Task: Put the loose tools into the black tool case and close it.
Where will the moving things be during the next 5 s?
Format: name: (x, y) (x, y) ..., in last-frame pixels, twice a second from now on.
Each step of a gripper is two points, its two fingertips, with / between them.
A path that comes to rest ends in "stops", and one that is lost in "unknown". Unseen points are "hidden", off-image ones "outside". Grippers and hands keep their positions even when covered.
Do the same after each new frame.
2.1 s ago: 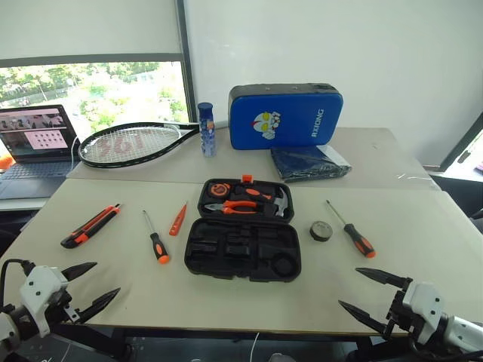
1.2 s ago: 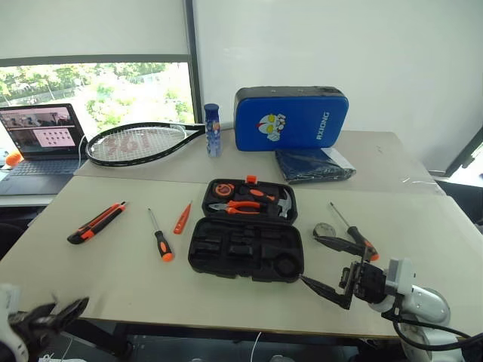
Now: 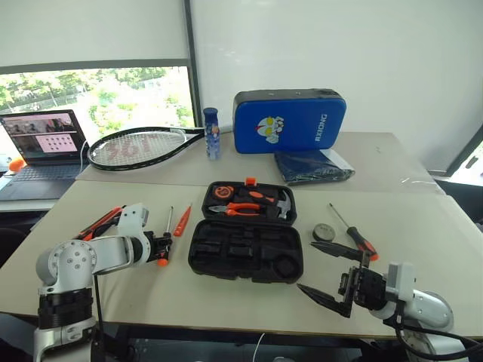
black and orange screwdriver: (167, 239) (180, 217) (208, 207) (232, 221) (234, 223) (235, 221) (234, 219) (233, 220) stops
left gripper: (171, 238)/(173, 241) (178, 218)/(180, 223) (202, 209)/(201, 216) (225, 221)/(222, 227) (229, 224)/(225, 229) (238, 216)/(231, 223) (240, 213)/(239, 217) (239, 217)/(237, 221) (239, 220)/(238, 224) (225, 217)/(224, 228) (178, 228)/(179, 257)
right gripper: (310, 243)/(297, 284) (327, 246)/(311, 284) (345, 247)/(324, 281) (351, 244)/(326, 274) (349, 245)/(323, 275) (345, 246)/(320, 276) (342, 247)/(316, 276) (342, 246)/(317, 275) (347, 245)/(321, 273) (375, 248)/(346, 272) (406, 253)/(375, 270)

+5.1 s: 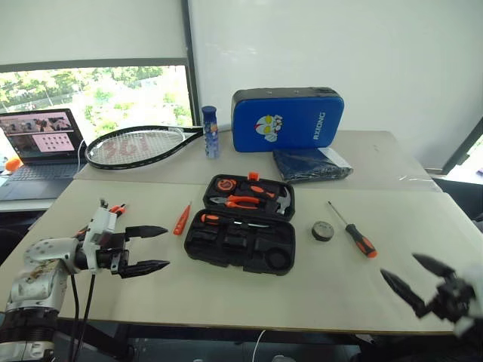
black and orange screwdriver: (355, 232) (360, 229) (368, 221) (296, 214) (257, 226) (258, 230) stops
left gripper: (168, 230)/(170, 262) (175, 231)/(178, 264) (177, 233)/(180, 265) (173, 235)/(181, 265) (173, 236)/(182, 265) (174, 237)/(183, 266) (174, 237)/(183, 266) (174, 236)/(183, 266) (173, 237)/(183, 266) (143, 246)/(158, 270) (102, 251)/(125, 263)
right gripper: (412, 254)/(380, 269) (385, 228)/(367, 239) (375, 224)/(367, 230) (305, 214)/(301, 222) (268, 225)/(265, 233) (268, 229)/(265, 236) (267, 227)/(265, 233) (263, 224)/(262, 230) (257, 228)/(255, 232) (272, 225)/(269, 235) (307, 223)/(300, 248)

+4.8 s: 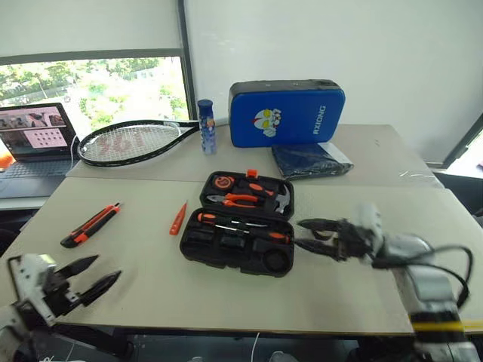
orange voltage tester pen: (179, 219) (181, 217) (182, 216) (183, 213) (191, 206) (221, 231) (226, 231) (223, 231) (217, 229) stops
left gripper: (99, 256)/(122, 271) (106, 243)/(129, 253) (155, 225)/(165, 232) (186, 211)/(187, 216) (190, 203)/(193, 209) (216, 227)/(214, 234) (222, 227)/(219, 234) (220, 227)/(217, 234) (214, 226)/(211, 234) stops
right gripper: (297, 222)/(293, 241) (322, 224)/(311, 259) (307, 220)/(297, 256) (299, 220)/(290, 257) (307, 230)/(299, 268) (306, 239)/(297, 278) (306, 242)/(296, 280) stops

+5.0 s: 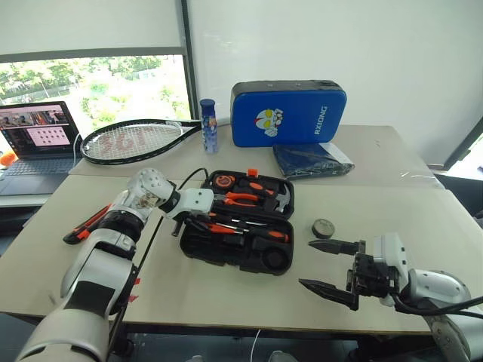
left gripper: (211, 224)/(208, 232) (214, 228)/(211, 235) (215, 226)/(209, 239) (216, 225)/(209, 240) (216, 225)/(213, 232) (217, 227)/(214, 231) (218, 229)/(216, 233) (140, 226)/(153, 244) (28, 275)/(63, 278) (84, 213)/(109, 221) (94, 222)/(111, 228)
right gripper: (308, 243)/(298, 279) (308, 244)/(298, 281) (308, 244)/(298, 281) (307, 245)/(298, 282) (306, 246)/(297, 282) (305, 246)/(296, 282) (303, 243)/(294, 278) (306, 234)/(296, 270) (303, 232)/(292, 270) (300, 230)/(288, 266) (301, 233)/(290, 270)

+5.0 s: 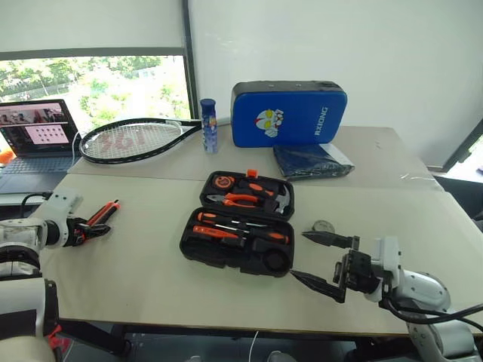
orange and black utility knife: (94, 222) (132, 197) (225, 238) (227, 243) (229, 247) (226, 250) stops
left gripper: (94, 222)/(111, 228) (130, 195)/(139, 204) (221, 232)/(217, 250) (221, 237)/(216, 253) (223, 238)/(217, 256) (226, 238)/(217, 259) (241, 237)/(231, 247) (238, 242)/(230, 250) (234, 247)/(230, 252) (234, 245)/(232, 249) (233, 243)/(231, 247)
right gripper: (301, 233)/(290, 270) (309, 238)/(297, 275) (318, 250)/(306, 287) (318, 250)/(306, 287) (318, 250)/(305, 287) (318, 247)/(304, 283) (318, 248)/(303, 283) stops

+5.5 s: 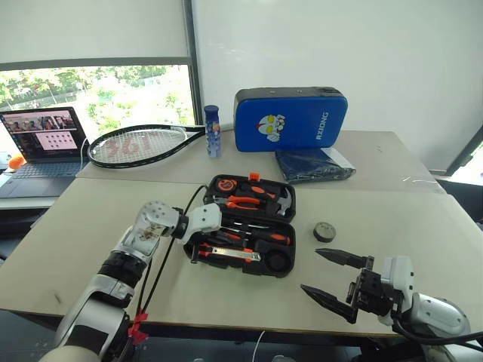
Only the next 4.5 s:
black electrical tape roll: (325, 232) (323, 233) (326, 233) (326, 233) (325, 232) (327, 233) (324, 232) (325, 233) (301, 231) (278, 256)
left gripper: (232, 242)/(230, 246) (230, 244)/(228, 248) (225, 241)/(223, 245) (228, 245)/(226, 249) (197, 233)/(202, 251) (141, 238)/(154, 265) (177, 235)/(184, 267) (183, 241)/(190, 274) (185, 242)/(191, 275) (186, 244)/(192, 278)
right gripper: (315, 250)/(300, 284) (315, 248)/(300, 282) (316, 248)/(301, 282) (316, 249)/(302, 283) (334, 252)/(317, 285) (377, 278)/(355, 307) (330, 225)/(318, 251) (320, 233)/(314, 241) (298, 234)/(294, 241) (276, 260)/(270, 268)

